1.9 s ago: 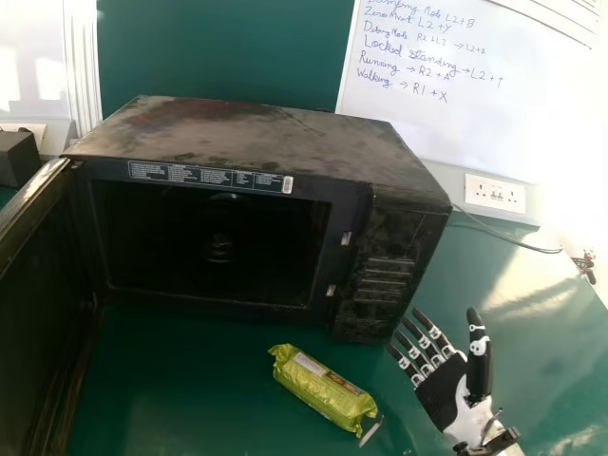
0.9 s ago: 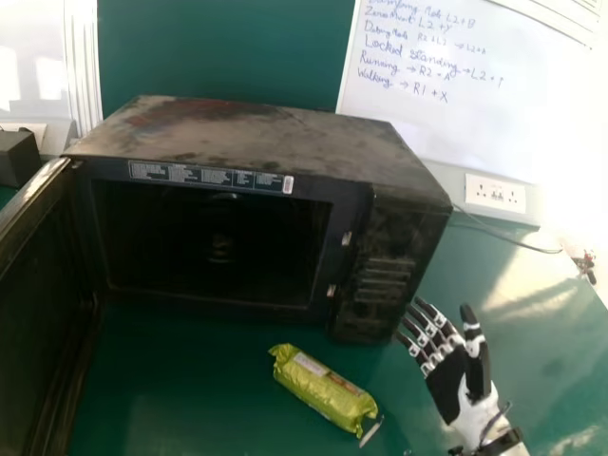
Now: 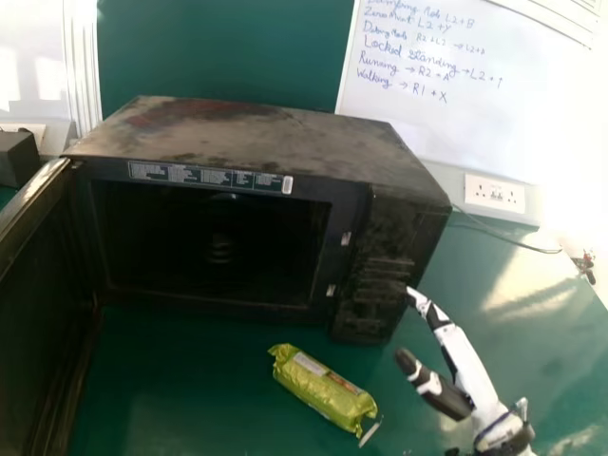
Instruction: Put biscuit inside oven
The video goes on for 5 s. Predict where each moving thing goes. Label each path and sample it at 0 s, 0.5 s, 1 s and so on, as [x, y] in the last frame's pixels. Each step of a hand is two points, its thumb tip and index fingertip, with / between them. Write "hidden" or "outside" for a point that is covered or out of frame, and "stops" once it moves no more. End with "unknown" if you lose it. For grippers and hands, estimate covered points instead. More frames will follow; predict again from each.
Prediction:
green biscuit packet: [323, 390] [323, 390] [323, 390] [323, 390] [324, 382] [327, 353] [328, 342] [329, 336] [330, 330] stops
black microwave oven door: [33, 328] [33, 328] [33, 328] [33, 328] [34, 323] [37, 308] [39, 303] [40, 301] [42, 299] [45, 300] [49, 302]
right robot hand: [400, 351]/[394, 281] [373, 377]/[379, 288] [337, 398]/[350, 306] [330, 404]/[336, 315] [320, 392]/[324, 309] [317, 354]/[324, 282] [319, 345]/[327, 277] [322, 345]/[330, 280] [326, 346]/[333, 282] [336, 340]/[337, 280] [334, 336]/[337, 280]

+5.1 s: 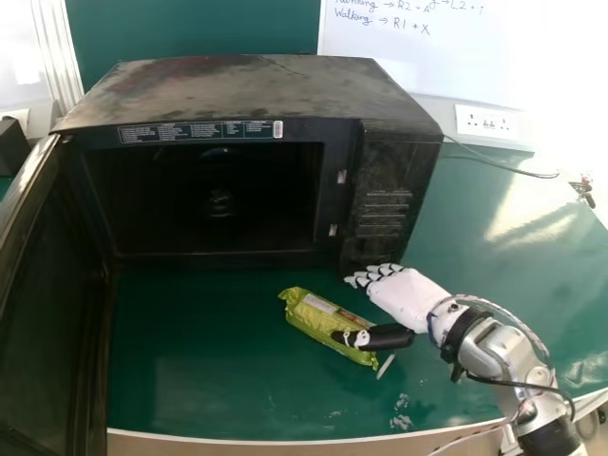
green biscuit packet: [333, 327] [335, 326] [338, 325] [337, 323] [336, 320] [334, 318] [330, 315] [330, 309] [327, 307] [315, 312] [304, 317]
black microwave oven door: [49, 302] [53, 303] [56, 304] [59, 305] [62, 306] stops
right robot hand: [333, 335]/[336, 280] [333, 347]/[337, 292] [333, 360]/[338, 304] [333, 358]/[337, 304] [333, 352]/[336, 301] [332, 347]/[335, 298] [327, 342]/[331, 297] [324, 330]/[336, 296] [316, 324]/[338, 295] [304, 330]/[329, 297] [292, 336]/[320, 299]

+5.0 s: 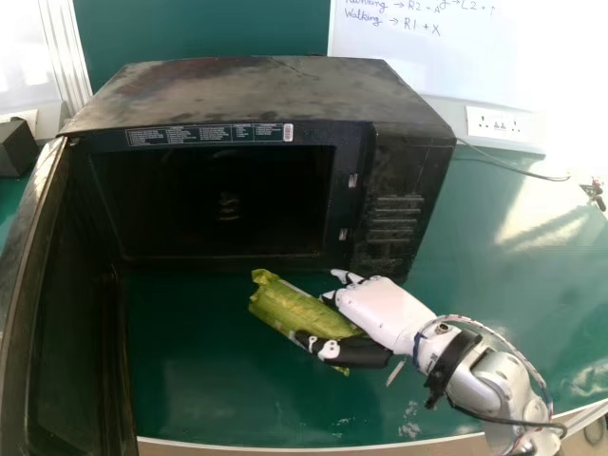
green biscuit packet: [304, 317] [283, 332] [254, 323] [239, 304] [225, 286] [214, 266] [215, 242] [229, 221] [236, 216] [242, 214] [247, 213]
black microwave oven door: [67, 308] [65, 313] [63, 314] [61, 315] [60, 316] stops
right robot hand: [292, 336]/[320, 299] [276, 351]/[302, 313] [245, 343]/[273, 303] [229, 323]/[258, 286] [213, 302]/[244, 269] [200, 281]/[233, 251] [204, 256]/[236, 230] [216, 233]/[249, 210] [224, 227]/[256, 205] [229, 223]/[260, 204] [234, 220]/[264, 202]

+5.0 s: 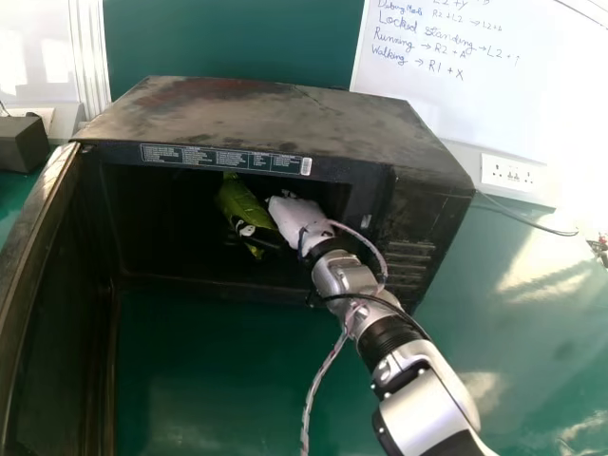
green biscuit packet: [247, 213] [247, 218] [248, 232] [247, 239] [245, 241] [244, 242] [240, 246] [236, 250] stops
right robot hand: [234, 220]/[264, 202] [234, 226]/[266, 208] [234, 239]/[265, 221] [234, 246]/[265, 228] [233, 247]/[264, 229] [233, 249]/[264, 231] [229, 251]/[259, 228] [225, 254]/[253, 225] [224, 258]/[250, 226] [230, 262]/[250, 230] [251, 258]/[258, 225]

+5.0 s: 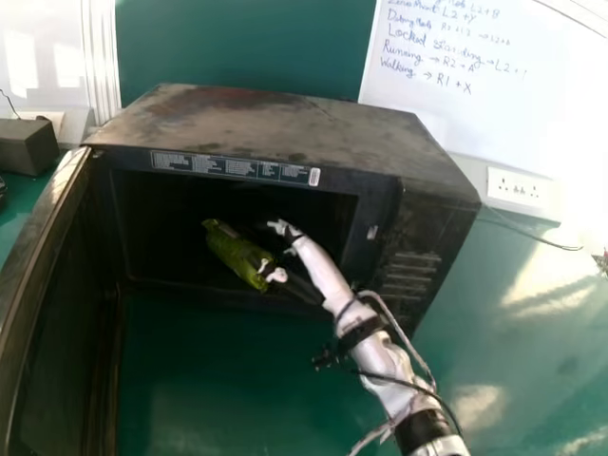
green biscuit packet: [238, 254] [235, 254] [228, 256] [226, 258] stops
black microwave oven door: [61, 325] [59, 327] [54, 330] [53, 334] [53, 335] [53, 336] stops
right robot hand: [251, 258]/[258, 225] [294, 250]/[282, 224] [363, 245]/[318, 232] [408, 245]/[346, 240] [441, 254]/[374, 249] [474, 269]/[409, 261] [512, 282]/[451, 274] [531, 295]/[474, 288] [536, 299]/[477, 293] [536, 297]/[479, 293] [531, 298]/[475, 294]

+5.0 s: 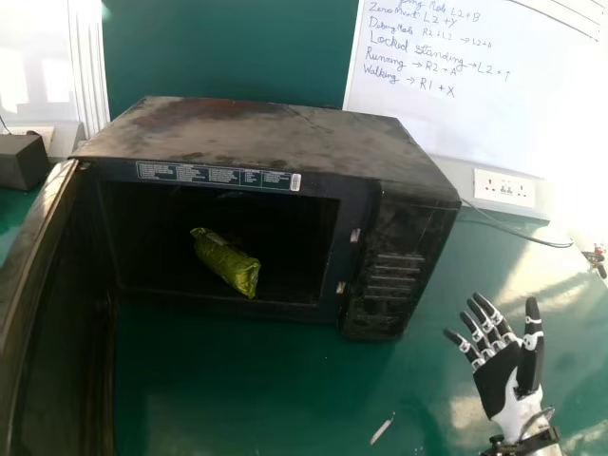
black microwave oven door: [57, 338] [70, 342] [72, 342] [81, 343] [90, 344] [92, 344] [97, 343] [103, 343] [114, 342] [137, 337] [161, 331]
right robot hand: [531, 298]/[475, 294] [519, 301]/[470, 296] [512, 303]/[468, 298] [505, 305]/[466, 297] [502, 307]/[466, 297] stops
left robot hand: outside outside outside [24, 454]/[7, 329] [48, 450]/[30, 324] [54, 446]/[40, 324] [66, 441]/[50, 321] [78, 436]/[61, 318] [98, 426]/[78, 315] [115, 422]/[103, 313] [129, 407]/[120, 304]

